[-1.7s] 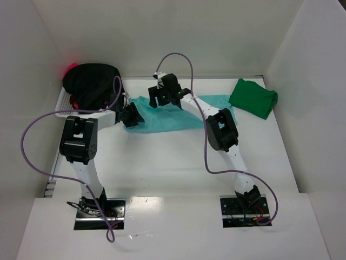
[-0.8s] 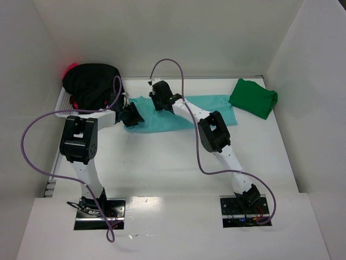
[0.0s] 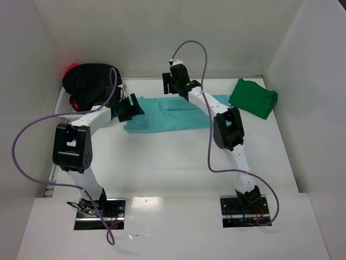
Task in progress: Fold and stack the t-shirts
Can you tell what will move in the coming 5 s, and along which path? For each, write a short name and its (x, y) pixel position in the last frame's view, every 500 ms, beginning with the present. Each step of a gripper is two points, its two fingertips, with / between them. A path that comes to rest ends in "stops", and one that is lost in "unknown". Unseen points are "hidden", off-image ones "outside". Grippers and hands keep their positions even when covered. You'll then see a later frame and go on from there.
teal t-shirt: (180, 113) (180, 113) (180, 113) (179, 113) (173, 116) (166, 127) (164, 129) (164, 128) (179, 127) (183, 127) (182, 128)
robot's left gripper: (132, 118)/(144, 113) (130, 123)/(142, 118) (131, 122)/(144, 116) (131, 118)/(144, 112) (131, 115)/(144, 109) (128, 117)/(142, 111) (125, 122)/(139, 115) (126, 118)/(140, 111) (145, 109)/(159, 104) (149, 107)/(163, 103) (149, 107)/(163, 103)
robot's right gripper: (166, 89)/(177, 87) (198, 97)/(215, 98) (206, 107)/(221, 100) (203, 115)/(214, 104) (194, 118)/(203, 106) (181, 140)/(190, 127) (173, 161)/(182, 148) (174, 145)/(187, 133) (189, 147)/(202, 137) (186, 150)/(199, 140) (177, 152)/(190, 143)

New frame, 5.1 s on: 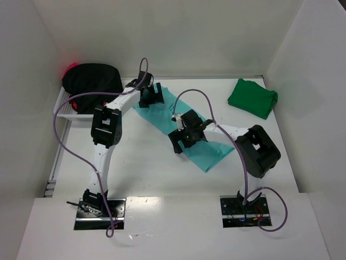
teal t-shirt: (182, 128) (172, 139) (177, 141) stops
robot's left gripper: (149, 107)/(163, 103) (150, 103)/(163, 100) (167, 101)/(180, 100) (161, 98)/(175, 97) (145, 61)/(165, 61) (137, 116)/(156, 117) (144, 152)/(159, 151) (147, 163)/(162, 162) (152, 176)/(167, 177) (151, 184)/(166, 184) (150, 187)/(164, 187)
robot's right gripper: (175, 152)/(188, 144) (157, 168)/(167, 158) (153, 169)/(164, 160) (157, 146)/(171, 137) (191, 124)/(208, 123) (193, 137)/(209, 139) (193, 153)/(210, 157) (186, 165)/(203, 169) (189, 173)/(201, 176) (192, 182)/(206, 188) (197, 188)/(205, 191)

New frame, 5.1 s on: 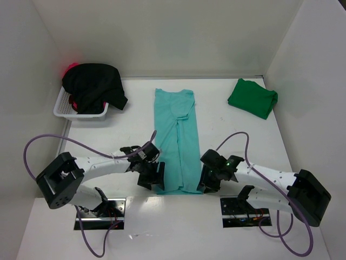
teal t-shirt: (177, 142) (177, 142) (177, 142) (177, 136) (174, 128) (173, 123) (173, 119) (174, 115) stops
robot's left gripper: (152, 189)/(164, 189) (155, 191)/(161, 190) (157, 190)/(157, 190) (162, 173)/(162, 173) (156, 149)/(156, 149) (155, 132)/(155, 132) (155, 120)/(155, 120) (156, 115)/(156, 115) (151, 106)/(162, 106) (141, 111)/(155, 111) (139, 133)/(153, 132)
robot's right gripper: (197, 189)/(204, 192) (198, 191)/(202, 193) (200, 191)/(200, 191) (196, 182)/(196, 182) (198, 154)/(198, 154) (194, 129)/(194, 129) (189, 116)/(189, 116) (192, 114)/(192, 114) (188, 108)/(196, 111) (189, 101)/(203, 106) (188, 134)/(200, 139)

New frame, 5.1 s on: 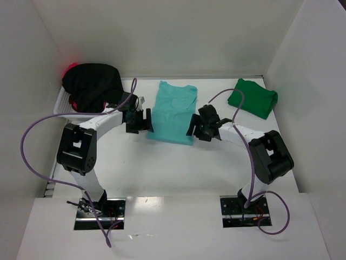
teal t-shirt: (174, 114) (174, 114) (173, 114) (172, 115) (171, 119) (171, 127) (170, 138) (166, 133) (167, 131) (166, 127) (165, 126)
robot's left gripper: (139, 133)/(153, 131) (141, 136)/(153, 134) (144, 135)/(153, 134) (152, 139)/(152, 139) (153, 146)/(153, 146) (157, 158)/(157, 158) (156, 162)/(156, 162) (150, 147)/(150, 147) (148, 133)/(148, 133) (145, 121)/(145, 120) (133, 110)/(144, 105)
robot's right gripper: (187, 134)/(199, 138) (185, 138)/(195, 141) (184, 141)/(189, 142) (188, 141)/(188, 141) (190, 144)/(190, 144) (194, 149)/(194, 149) (192, 157)/(192, 157) (192, 134)/(192, 134) (185, 118)/(185, 118) (179, 109)/(179, 109) (167, 98)/(181, 101)

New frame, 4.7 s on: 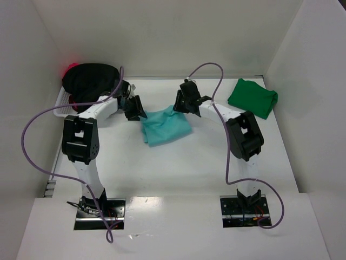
teal t-shirt: (165, 126) (165, 126) (165, 126) (165, 125) (165, 125) (165, 124) (165, 124) (165, 124) (165, 124) (167, 122) (187, 112)
robot's left gripper: (141, 120)/(147, 117) (136, 108)/(146, 104) (154, 116)/(154, 116) (150, 116)/(150, 116) (150, 115)/(150, 115) (140, 105)/(149, 102) (137, 127)/(151, 123) (135, 126)/(149, 122) stops
robot's right gripper: (174, 108)/(178, 109) (170, 98)/(182, 100) (174, 106)/(174, 106) (178, 109)/(178, 109) (178, 106)/(178, 106) (179, 90)/(189, 92) (178, 109)/(192, 110) (177, 116)/(189, 116) (174, 116)/(185, 115) (178, 119)/(178, 119) (196, 100)/(196, 100)

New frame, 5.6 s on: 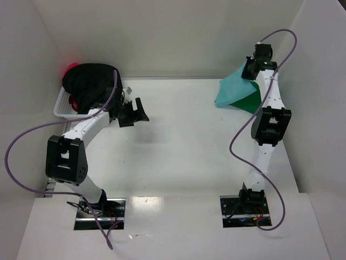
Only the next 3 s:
teal t-shirt: (236, 88) (247, 89) (247, 95) stops
robot's left gripper: (134, 124)/(148, 120) (136, 124)/(149, 120) (136, 125)/(149, 120) (130, 108)/(144, 105) (122, 108)/(138, 105) (115, 110)/(131, 106) (112, 103)/(128, 99)
robot's right gripper: (243, 77)/(243, 77) (261, 80)/(261, 80) (255, 91)/(271, 97) (241, 78)/(256, 82) (251, 102)/(252, 102) (256, 100)/(260, 102) (239, 74)/(258, 80)

